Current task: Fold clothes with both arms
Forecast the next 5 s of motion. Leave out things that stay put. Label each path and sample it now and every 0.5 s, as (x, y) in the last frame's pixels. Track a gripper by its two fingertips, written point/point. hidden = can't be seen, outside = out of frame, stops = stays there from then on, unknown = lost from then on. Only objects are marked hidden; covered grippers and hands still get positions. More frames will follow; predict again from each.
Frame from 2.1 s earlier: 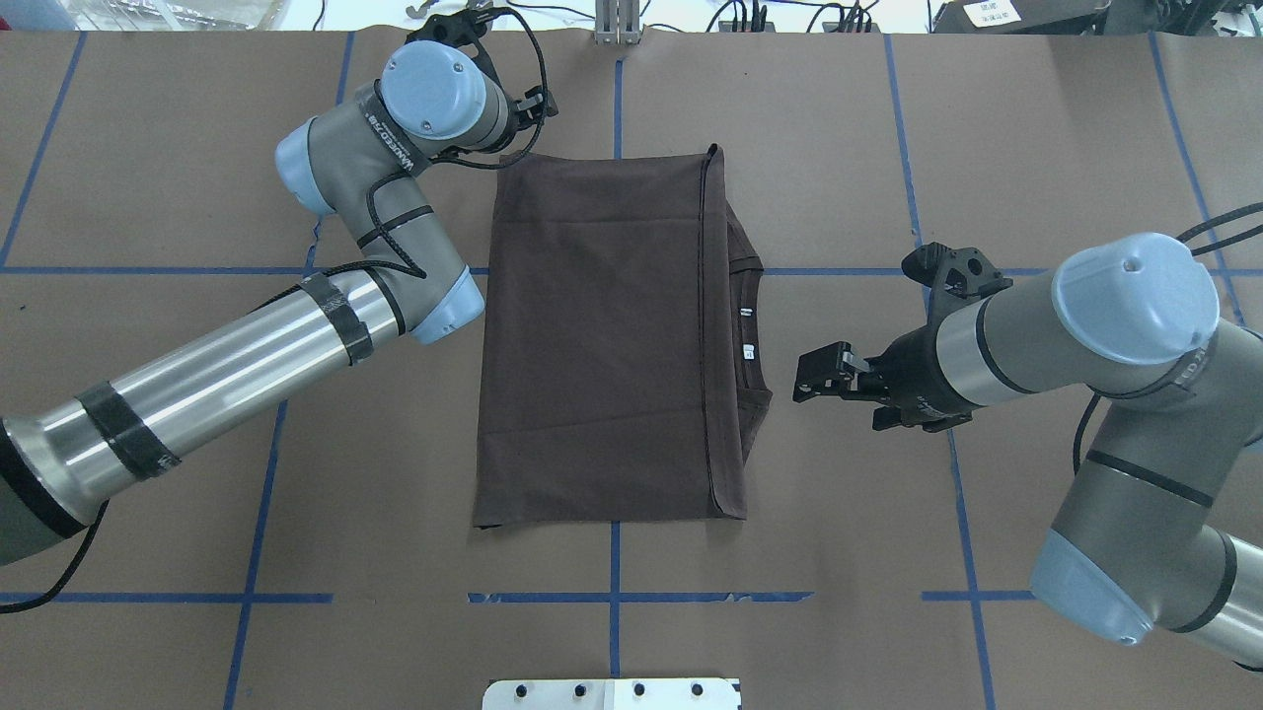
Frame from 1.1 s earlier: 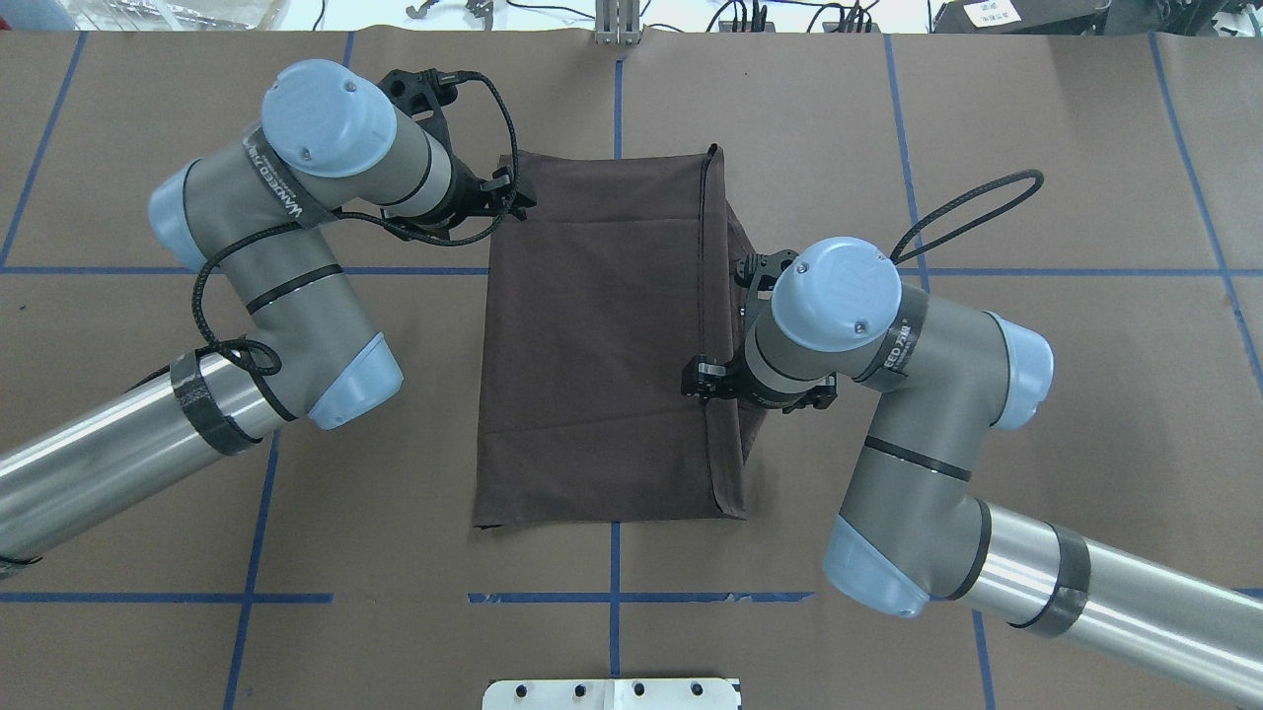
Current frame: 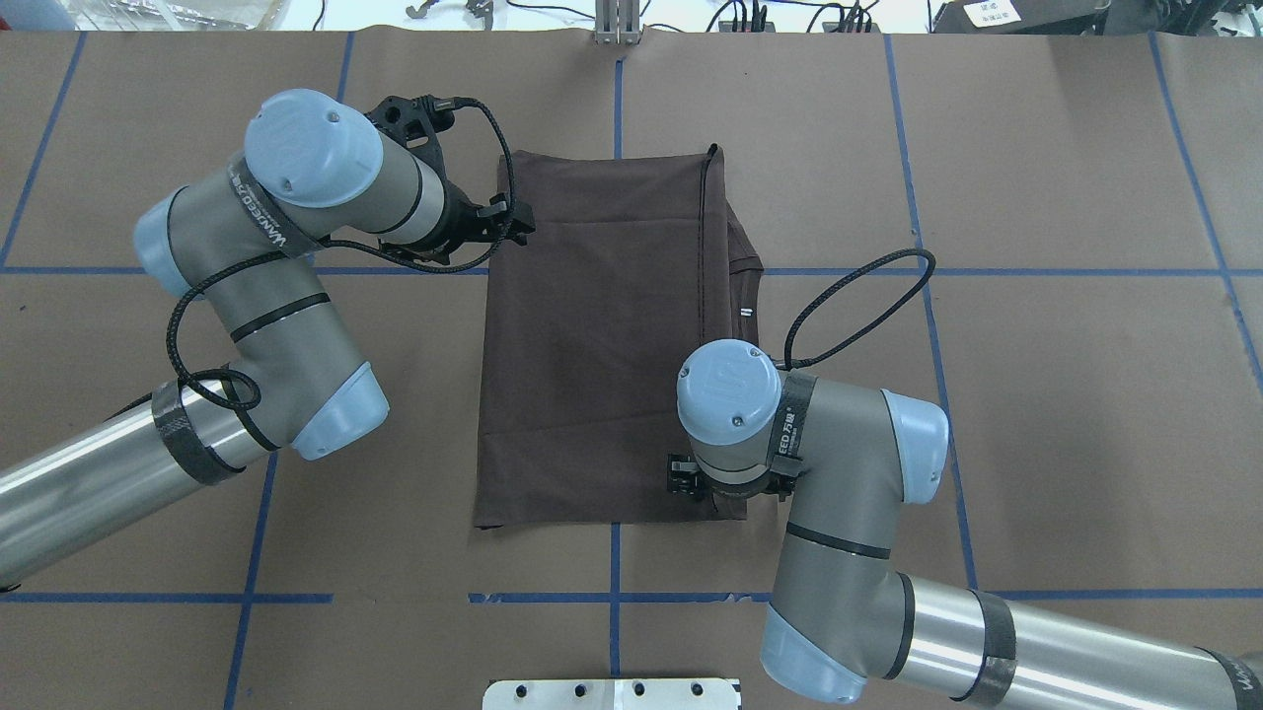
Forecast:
robot's left gripper: (449, 256)/(520, 239) (449, 258)/(519, 241) (450, 261)/(521, 244) (458, 270)/(528, 254) (463, 274)/(533, 258) stops
robot's right gripper: (704, 493)/(778, 493) (714, 489)/(790, 488) (720, 484)/(796, 482) (732, 475)/(807, 473) (765, 460)/(841, 457) (781, 439)/(858, 434) (731, 418)/(808, 405) (717, 457)/(792, 439) (724, 484)/(797, 465) (734, 479)/(806, 460) (751, 469)/(823, 450)

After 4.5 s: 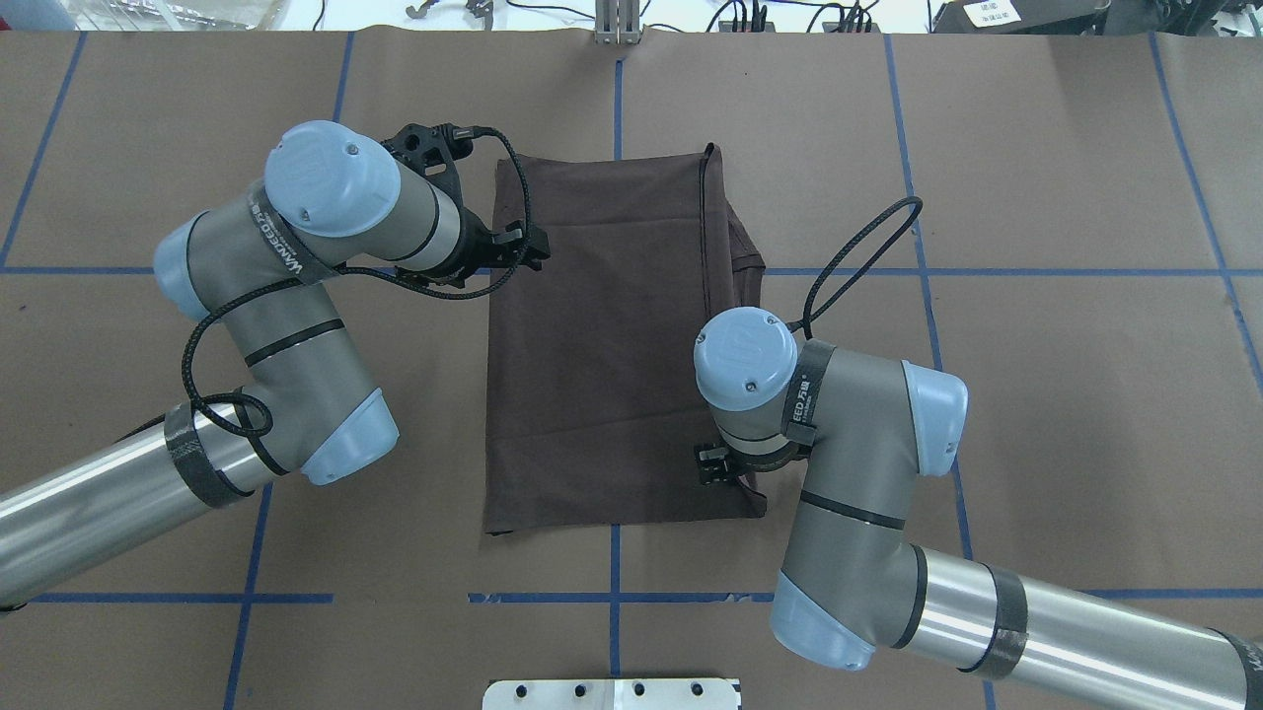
robot's left gripper: (464, 279)/(535, 264) (465, 279)/(536, 263) (469, 278)/(539, 263) (470, 283)/(540, 266) (457, 385)/(528, 357) (474, 531)/(545, 490) (477, 543)/(545, 501) (468, 529)/(534, 488) (479, 524)/(527, 493) (509, 511)/(510, 510) (506, 506)/(508, 506)
robot's right gripper: (734, 478)/(806, 459) (751, 468)/(823, 449) (794, 456)/(867, 437) (797, 401)/(875, 386) (772, 382)/(855, 371) (746, 378)/(831, 373) (742, 377)/(827, 373) (742, 377)/(827, 372) (744, 377)/(829, 372) (746, 376)/(830, 372) (731, 392)/(816, 410)

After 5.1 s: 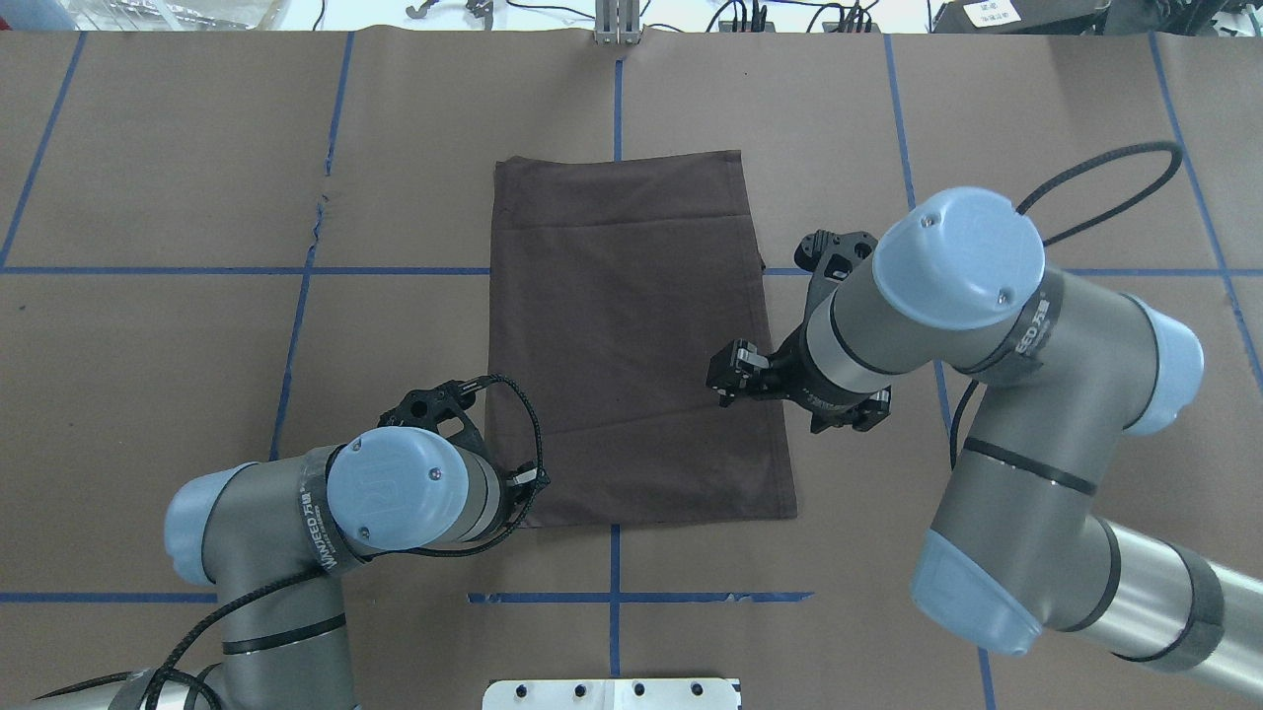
robot's right gripper: (728, 399)/(811, 421) (709, 459)/(773, 507) (705, 467)/(762, 521) (706, 471)/(762, 525) (711, 475)/(767, 529) (714, 479)/(769, 531) (716, 484)/(766, 531) (718, 488)/(763, 530) (720, 503)/(724, 507) (719, 501)/(722, 504) (692, 478)/(737, 521)

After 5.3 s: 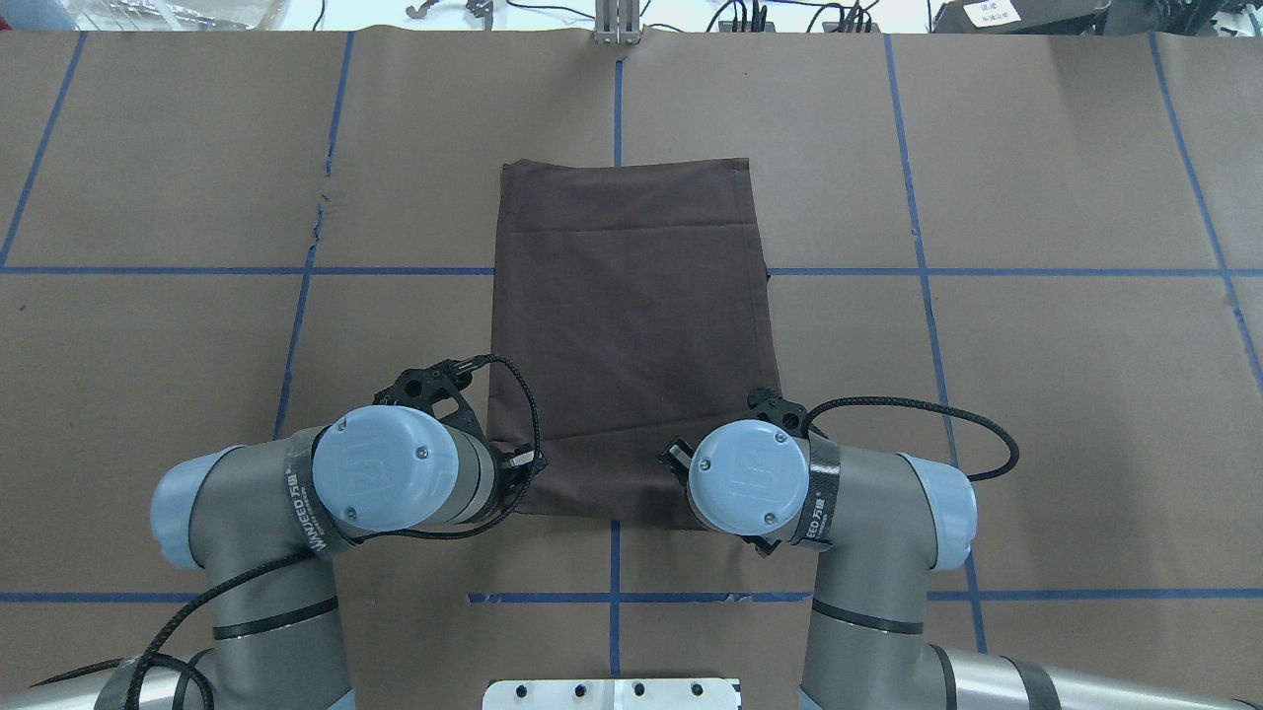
dark brown T-shirt: (634, 347) (634, 347) (634, 347) (635, 349) (637, 355) (634, 370) (618, 437) (615, 420) (625, 360) (624, 340) (624, 335)
robot's left gripper: (504, 486)/(506, 485) (505, 486)/(506, 486) (505, 486)/(506, 485) (504, 484)/(506, 484) (505, 483)/(506, 483) (505, 500)/(506, 500) (501, 589)/(502, 588) (501, 538)/(502, 537) (504, 372)/(506, 371) (497, 266)/(508, 261) (405, 189)/(472, 165)
robot's right gripper: (687, 475)/(744, 528) (691, 478)/(747, 530) (696, 486)/(740, 526) (699, 493)/(723, 515) (699, 497)/(702, 500) (701, 508)/(704, 511) (690, 554)/(694, 557) (694, 489)/(697, 492) (690, 343)/(694, 346) (679, 244)/(694, 255) (684, 175)/(736, 207)

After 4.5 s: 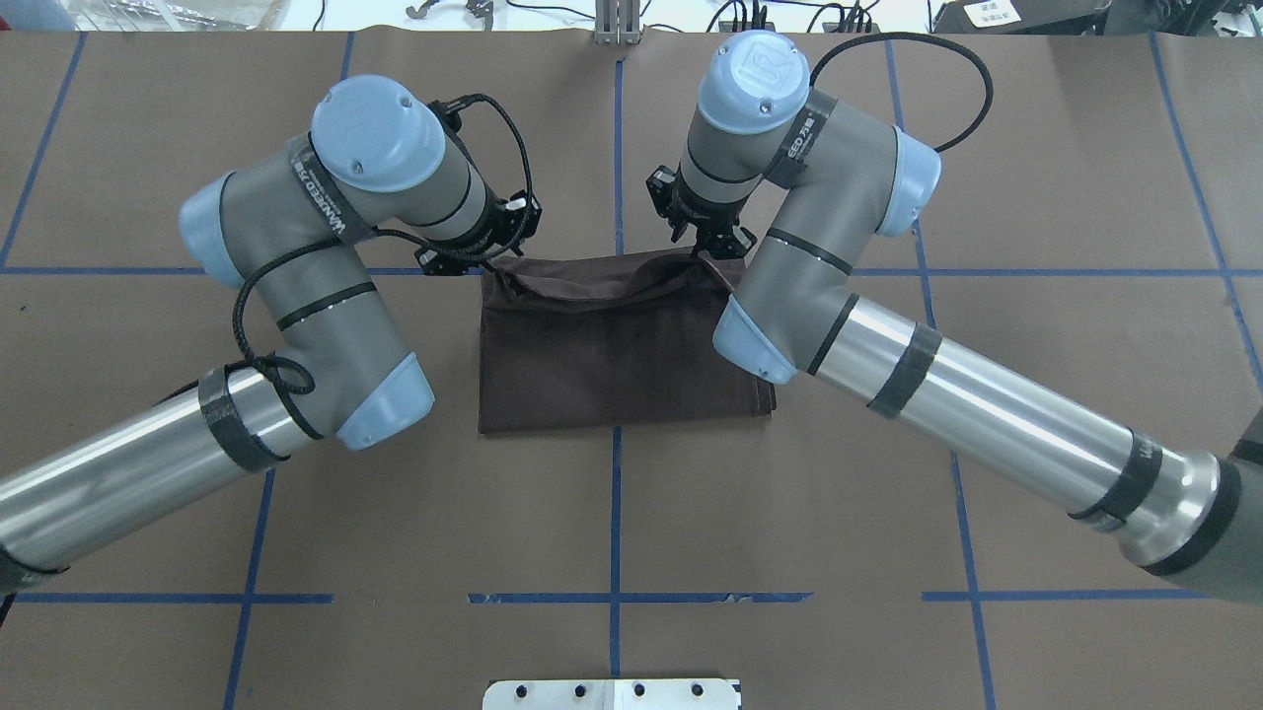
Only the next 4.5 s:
robot's left gripper: (495, 264)/(508, 256) (404, 189)/(472, 165) (337, 186)/(413, 173) (93, 105)/(175, 133) outside outside outside outside stops
robot's right gripper: (679, 240)/(695, 253) (684, 175)/(737, 207) (742, 164)/(813, 189) (1012, 165)/(1092, 164) outside outside outside outside outside outside

